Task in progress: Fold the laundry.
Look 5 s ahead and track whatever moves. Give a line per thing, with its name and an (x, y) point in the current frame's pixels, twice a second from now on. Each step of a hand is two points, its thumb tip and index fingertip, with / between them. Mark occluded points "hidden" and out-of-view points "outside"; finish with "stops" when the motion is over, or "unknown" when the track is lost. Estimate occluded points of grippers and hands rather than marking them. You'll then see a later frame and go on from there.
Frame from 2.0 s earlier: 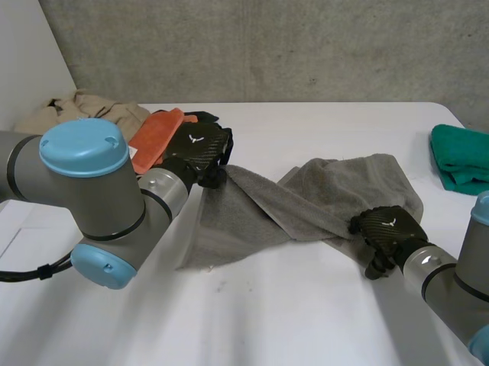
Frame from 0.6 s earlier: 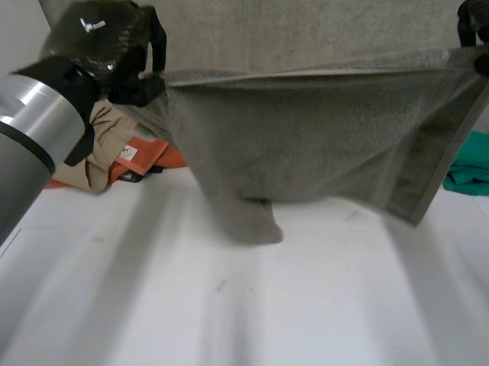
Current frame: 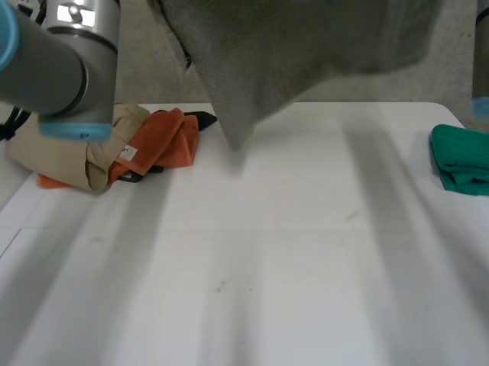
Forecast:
grey towel: (294, 23) (267, 181) (264, 191) (264, 192) (264, 193) (267, 187) (277, 168) (305, 190) (292, 142) (291, 186) (293, 216)
left robot hand: outside (183, 224)/(191, 207) (145, 246)/(168, 194) (154, 230)/(167, 201) (157, 227)/(167, 206) (153, 195)/(160, 181) (119, 139)/(123, 129) (132, 136)/(135, 124) (150, 131)/(154, 117) (134, 226)/(142, 208) (141, 226)/(148, 209)
right robot hand: outside (383, 178)/(377, 165) (405, 187)/(399, 174) (400, 196)/(395, 184) (398, 201)/(392, 188) (405, 192)/(399, 179) (444, 145)/(435, 132) (478, 121)/(465, 106) (446, 126)/(437, 112) (462, 204)/(450, 189) (446, 212)/(433, 196)

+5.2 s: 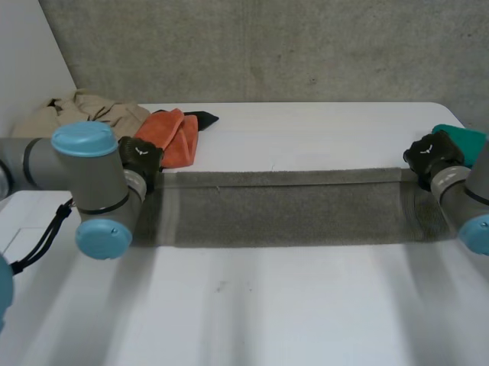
grey towel: (293, 208) (290, 210) (290, 210) (290, 210) (292, 210) (279, 210) (267, 212) (264, 221) (260, 225) (257, 229) (253, 231)
left robot hand: (156, 183)/(160, 168) (156, 169)/(163, 101) (152, 190)/(162, 121) (149, 210)/(162, 141) (154, 216)/(165, 147) (147, 213)/(157, 142) (141, 210)/(150, 136) (144, 210)/(154, 136) (183, 223)/(188, 154) (221, 236)/(222, 171) (237, 240)/(246, 174)
right robot hand: (421, 183)/(411, 168) (438, 153)/(423, 91) outside (485, 222)/(468, 174) (448, 229)/(440, 208) (325, 230)/(315, 213) (243, 233)/(228, 211) (349, 252)/(329, 217) (327, 247)/(306, 202) (305, 242)/(282, 187) (289, 253)/(264, 195)

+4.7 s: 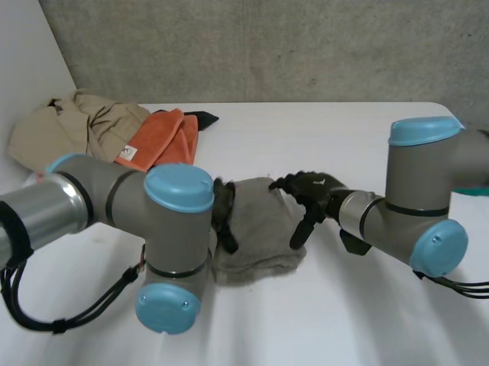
grey towel: (256, 231) (250, 231) (245, 231) (238, 215) (358, 101) (439, 108) (462, 148) stops
khaki shorts: (78, 140) (78, 140) (78, 140) (78, 140) (78, 140) (78, 140) (78, 140) (78, 140) (82, 112) (132, 122) (252, 207)
left robot hand: (232, 249)/(231, 185) (241, 232)/(261, 164) (250, 215)/(291, 143) (251, 207)/(300, 132) (246, 170)/(293, 89) (246, 170)/(292, 90) (253, 172)/(301, 87) (144, 86)/(140, 17) (98, 71)/(93, 28) (138, 116)/(143, 86) (268, 223)/(280, 180)
right robot hand: (295, 245)/(271, 186) (283, 260)/(257, 203) (271, 275)/(244, 221) (262, 249)/(237, 211) (378, 121)/(365, 96) outside outside (458, 81)/(466, 11) (419, 151)/(407, 84) (390, 210)/(361, 143) (386, 216)/(362, 148)

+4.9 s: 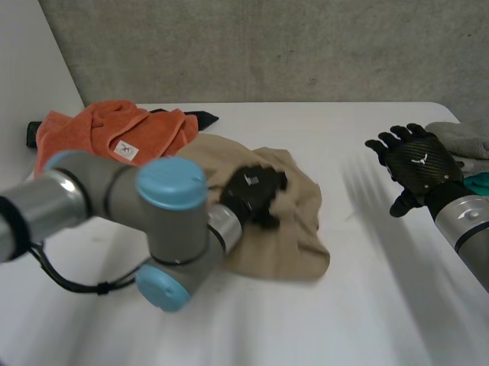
khaki shorts: (252, 206) (251, 210) (277, 187) (292, 182) (274, 221) (275, 214) (277, 195) (279, 169) (275, 194) (271, 233) (274, 221)
left robot hand: (275, 223)/(284, 185) (249, 223)/(270, 165) (216, 197)/(227, 160) (187, 191)/(189, 159) (171, 244)/(174, 182) (163, 254)/(175, 215) (176, 252)/(187, 231) outside outside (190, 316)/(212, 250) (196, 288)/(210, 247)
right robot hand: (395, 212)/(368, 143) (364, 228)/(345, 159) (367, 167)/(351, 123) (360, 132)/(344, 99) (345, 206)/(316, 145) (353, 250)/(320, 199) (357, 186)/(333, 155) (389, 58)/(380, 35) (397, 133)/(374, 103) (399, 259)/(355, 218) (400, 236)/(374, 214)

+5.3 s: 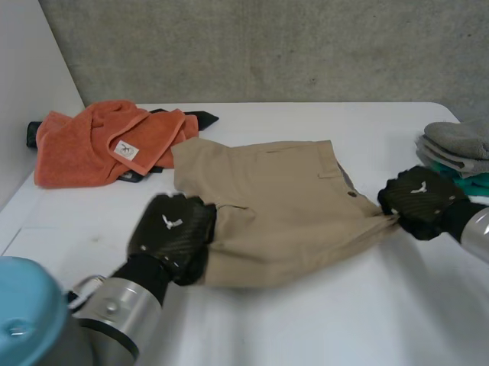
khaki shorts: (275, 213) (294, 221) (290, 204) (289, 210) (297, 216) (312, 223) (321, 227) (332, 225) (300, 230) (287, 235) (293, 236)
left robot hand: (200, 271)/(209, 246) (185, 210)/(194, 187) (206, 153)/(215, 134) (208, 180)/(222, 130) (204, 189)/(221, 117) (197, 168)/(212, 87) (204, 161)/(219, 79) (219, 190)/(235, 112) (214, 170)/(230, 86) (229, 186)/(239, 107) (251, 242)/(257, 177)
right robot hand: (401, 223)/(386, 211) (434, 168)/(420, 157) (386, 172)/(368, 148) (392, 207)/(382, 190) (373, 218)/(357, 197) (328, 196)/(299, 145) (354, 193)/(330, 133) (451, 212)/(438, 194) (327, 211)/(288, 164) (311, 228)/(268, 165) (332, 233)/(296, 178)

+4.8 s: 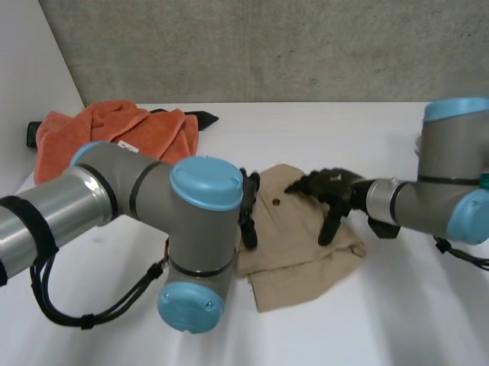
grey towel: (462, 148) (462, 148) (462, 148) (462, 148) (462, 148) (462, 148) (460, 162) (463, 158) (462, 158) (462, 158) hidden
khaki shorts: (289, 235) (296, 238) (288, 236) (278, 228) (267, 194) (432, 44) (466, 145) stops
orange towel: (115, 146) (115, 146) (115, 146) (115, 146) (115, 146) (115, 146) (115, 146) (115, 146) (115, 145) (119, 139) (184, 144)
left robot hand: (251, 245)/(255, 178) (256, 234)/(270, 167) (281, 203)/(319, 129) (291, 196)/(338, 118) (287, 189)/(336, 113) (271, 128)/(319, 31) (275, 154)/(322, 64) (275, 139)/(312, 49) (222, 81)/(208, 13) (133, 113)/(134, 80) (186, 141)/(196, 116)
right robot hand: (323, 242)/(287, 191) (341, 229)/(302, 171) (336, 258)/(289, 197) (320, 249)/(279, 201) (304, 200)/(275, 177) (472, 52)/(474, 15) outside outside (430, 108)/(408, 27) (382, 205)/(346, 139) (379, 221)/(346, 156)

